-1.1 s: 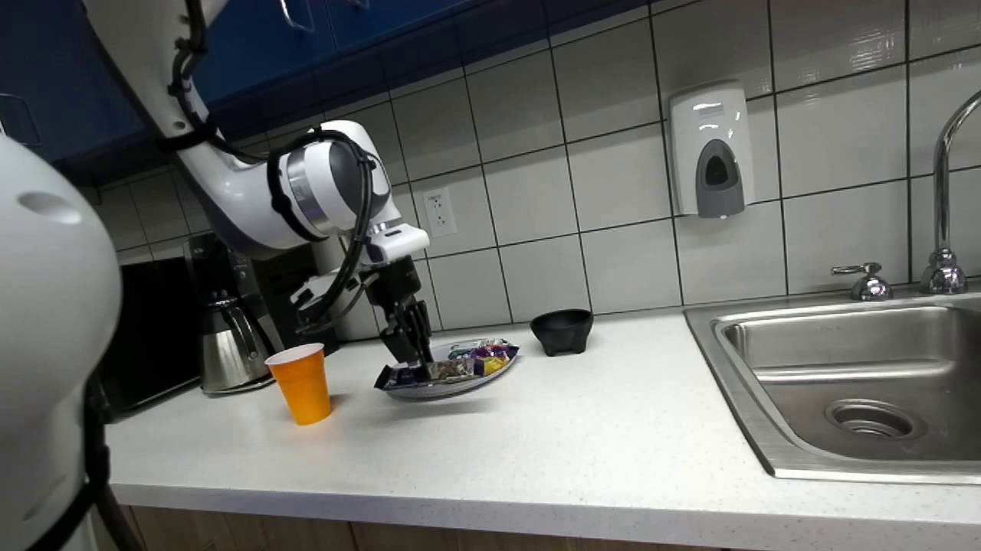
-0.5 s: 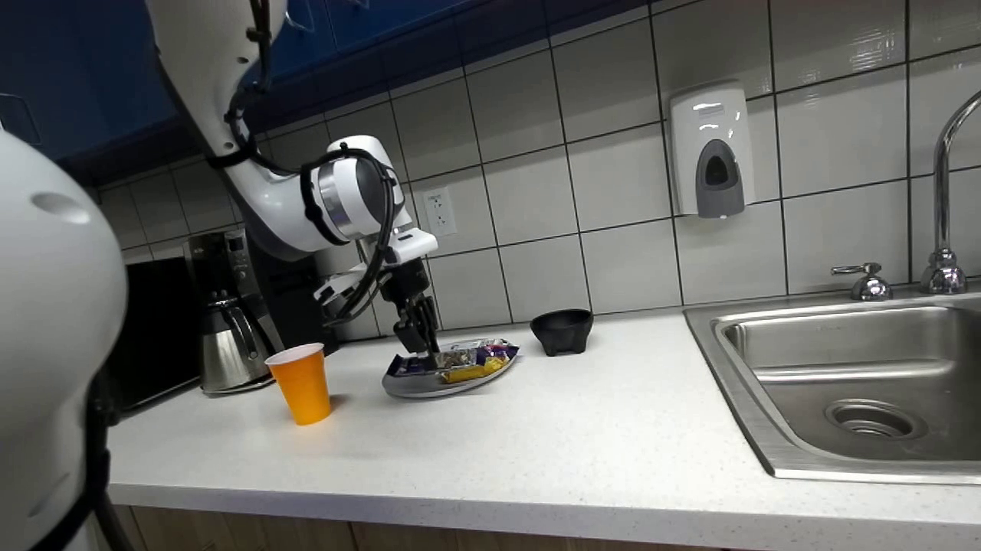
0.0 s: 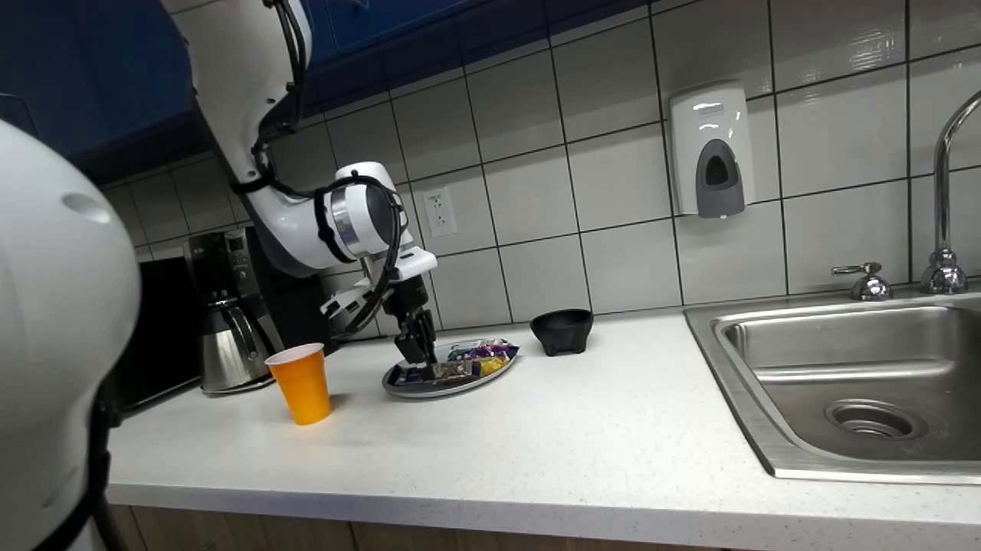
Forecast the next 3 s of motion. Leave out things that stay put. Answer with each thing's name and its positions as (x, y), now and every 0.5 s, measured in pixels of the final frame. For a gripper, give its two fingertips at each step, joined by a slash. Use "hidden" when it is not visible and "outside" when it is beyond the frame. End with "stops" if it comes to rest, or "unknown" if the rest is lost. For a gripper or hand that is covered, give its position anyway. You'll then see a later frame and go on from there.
gripper: (429, 377)/(432, 369) (424, 379)/(430, 362) (415, 371)/(421, 350) (401, 370)/(400, 352) (406, 366)/(394, 353) (415, 363)/(389, 355) (427, 354)/(392, 349)

